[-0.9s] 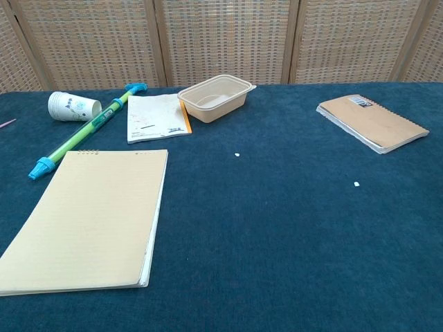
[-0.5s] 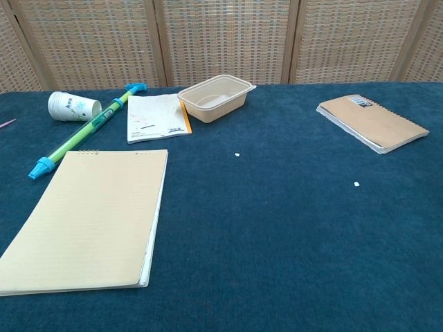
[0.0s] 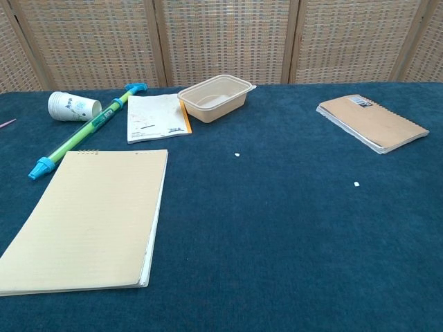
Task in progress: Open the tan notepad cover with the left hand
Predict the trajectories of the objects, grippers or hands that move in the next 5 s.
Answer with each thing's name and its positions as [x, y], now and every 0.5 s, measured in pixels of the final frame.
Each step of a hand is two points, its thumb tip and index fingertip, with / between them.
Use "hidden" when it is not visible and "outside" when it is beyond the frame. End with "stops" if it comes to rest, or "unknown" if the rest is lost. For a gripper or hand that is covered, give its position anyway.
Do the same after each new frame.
large tan notepad: [93, 221] [93, 221] [93, 221] [93, 221] [93, 221] [93, 221] [94, 216] [95, 211] [95, 207] [95, 201] [92, 205]
left hand: outside outside [0, 272]/[41, 187] [2, 286]/[52, 197] [8, 294]/[62, 203] [14, 294]/[67, 206] [21, 283]/[69, 205] [28, 261]/[71, 199] [42, 237]/[87, 175] [44, 175]/[73, 162] [28, 152]/[54, 150]

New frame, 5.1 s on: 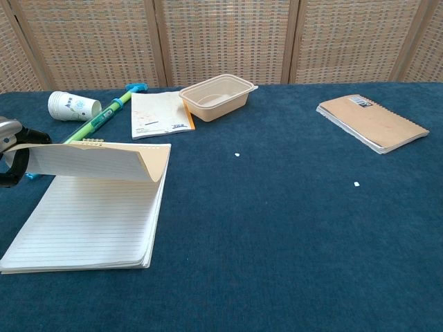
large tan notepad: [91, 206] [88, 233] [91, 255] [91, 263] [91, 265] [89, 264] [82, 223] [85, 203] [90, 207] [94, 222] [94, 223]
left hand: [24, 149]/[50, 148] [0, 163]/[6, 158] outside outside outside [0, 189]/[2, 182] [16, 112]/[33, 106] [34, 76]/[45, 72] [41, 85]/[51, 60] [52, 115]/[60, 53] [43, 109]/[48, 40]

